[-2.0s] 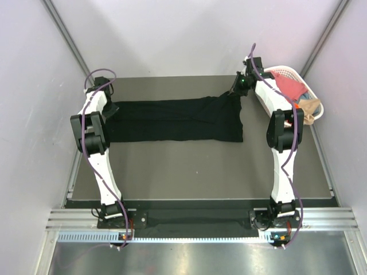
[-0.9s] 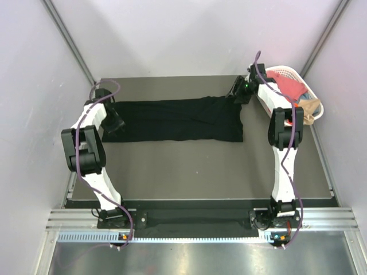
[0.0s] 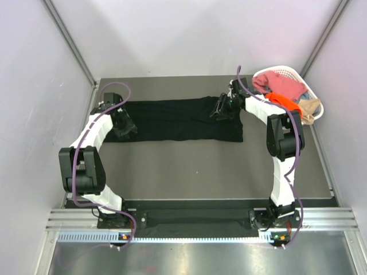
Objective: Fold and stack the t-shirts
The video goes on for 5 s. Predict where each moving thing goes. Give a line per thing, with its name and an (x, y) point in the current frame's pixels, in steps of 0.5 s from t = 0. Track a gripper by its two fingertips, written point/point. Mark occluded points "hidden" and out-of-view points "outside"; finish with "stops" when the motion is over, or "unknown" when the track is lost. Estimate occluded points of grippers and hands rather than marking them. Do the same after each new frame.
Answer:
robot's left gripper: (129, 136)/(136, 132) (129, 136)/(135, 132) (129, 137)/(136, 132) (128, 135)/(135, 131) (127, 134)/(134, 130) (119, 133)/(128, 127) (118, 137)/(127, 130) (107, 151)/(115, 142) (107, 150)/(114, 142) (105, 147)/(112, 139) (103, 146)/(109, 137)
robot's right gripper: (211, 116)/(216, 119) (210, 121)/(215, 124) (211, 117)/(211, 118) (206, 105)/(206, 105) (197, 95)/(200, 98) (213, 104)/(225, 110) (229, 143)/(242, 151) (228, 137)/(239, 146) (228, 134)/(237, 142) stops

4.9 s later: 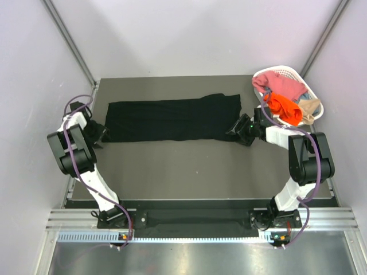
black t-shirt: (177, 119) (177, 119) (178, 119) (182, 119) (181, 123) (181, 125) (181, 125) (181, 125) (181, 125) (189, 133) (200, 144)
robot's left gripper: (102, 147)/(109, 138) (106, 141)/(106, 141) (122, 153)/(122, 153) (147, 168)/(147, 168) (154, 160)/(165, 156) (111, 146)/(121, 140) (114, 158)/(122, 151) (116, 153)/(124, 146) (114, 148)/(122, 141) (118, 148)/(126, 141) (147, 166)/(157, 162)
robot's right gripper: (228, 133)/(236, 141) (230, 133)/(235, 138) (234, 124)/(234, 124) (234, 97)/(235, 97) (231, 96)/(243, 100) (216, 116)/(232, 119) (173, 171)/(186, 169) (165, 172)/(175, 171) (157, 171)/(161, 172) (182, 188)/(182, 188) (216, 202)/(216, 202)

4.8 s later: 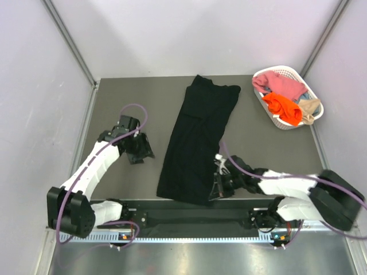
black t-shirt: (198, 143) (203, 146) (203, 146) (203, 146) (203, 146) (204, 141) (206, 132) (207, 125) (207, 123) stops
robot's left gripper: (144, 161)/(154, 156) (154, 188)/(164, 185) (162, 198)/(171, 195) (163, 204)/(172, 200) (169, 202)/(173, 200) (171, 198)/(171, 198) (183, 171)/(183, 171) (181, 135)/(181, 135) (186, 125)/(186, 125) stops
robot's right gripper: (209, 198)/(210, 198) (219, 204)/(220, 204) (220, 203)/(220, 203) (221, 202)/(221, 202) (221, 202)/(221, 202) (224, 203)/(224, 203) (224, 177)/(224, 177) (226, 149)/(227, 149) (228, 136)/(228, 136) (227, 134)/(227, 134) (227, 130)/(228, 131)

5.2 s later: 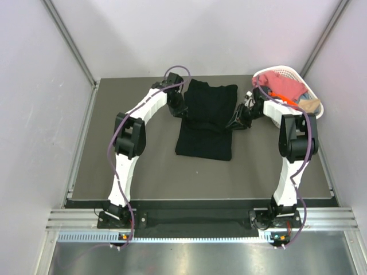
black t-shirt: (208, 122) (208, 122) (208, 122) (208, 122) (208, 122) (208, 122) (208, 122) (200, 128) (195, 137) stops
robot's left gripper: (183, 117)/(186, 116) (168, 123)/(175, 121) (169, 140)/(175, 139) (164, 138)/(171, 137) (169, 146)/(178, 145) (174, 153)/(182, 151) (176, 152)/(181, 151) (175, 158)/(175, 158) (165, 180)/(173, 177) (165, 176)/(174, 173) (167, 175)/(175, 172)
robot's right gripper: (227, 126)/(230, 129) (217, 118)/(228, 121) (208, 127)/(220, 128) (210, 108)/(222, 109) (214, 121)/(230, 121) (224, 159)/(234, 163) (223, 156)/(230, 159) (221, 160)/(221, 160) (223, 168)/(229, 170) (221, 165)/(231, 167) (219, 167)/(227, 168)

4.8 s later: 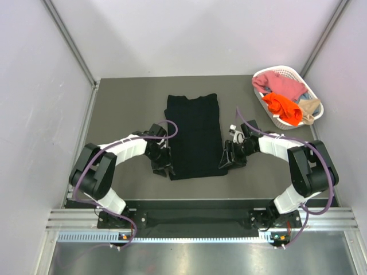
black t-shirt: (195, 137) (195, 137) (195, 137) (195, 137) (196, 139) (197, 141) (196, 132) (196, 124) (196, 123) (196, 120) (196, 118)
robot's left gripper: (167, 176)/(174, 173) (169, 172)/(176, 170) (171, 170)/(177, 168) (176, 168)/(178, 167) (176, 168)/(176, 168) (174, 171)/(174, 171) (175, 143)/(175, 143) (174, 126)/(174, 126) (174, 121)/(174, 121) (174, 119)/(174, 119) (175, 115)/(175, 115)
robot's right gripper: (220, 167)/(227, 168) (219, 166)/(227, 167) (217, 163)/(226, 164) (214, 162)/(219, 163) (217, 166)/(217, 166) (219, 170)/(219, 170) (215, 143)/(215, 143) (214, 126)/(214, 126) (213, 120)/(213, 121) (212, 118)/(212, 118) (213, 116)/(213, 116)

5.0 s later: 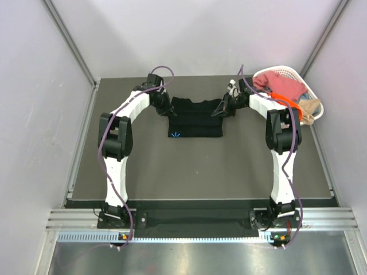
black t-shirt: (196, 118) (196, 115) (196, 115) (196, 115) (196, 115) (196, 115) (196, 115) (196, 115) (196, 115) (194, 124) (193, 132)
robot's left gripper: (175, 115)/(175, 115) (176, 104)/(176, 104) (177, 108)/(177, 108) (176, 108)/(176, 107) (165, 104)/(170, 101) (173, 120)/(178, 118) (167, 122)/(173, 120) (168, 126)/(173, 124) (172, 124)/(174, 124) (172, 134)/(172, 134) (163, 149)/(167, 147)
robot's right gripper: (213, 116)/(213, 116) (214, 108)/(214, 108) (214, 109)/(214, 109) (213, 108)/(214, 110) (218, 95)/(226, 101) (199, 114)/(212, 115) (215, 122)/(227, 125) (211, 119)/(220, 122) (214, 121)/(222, 123) (218, 134)/(218, 134) (221, 141)/(230, 142)

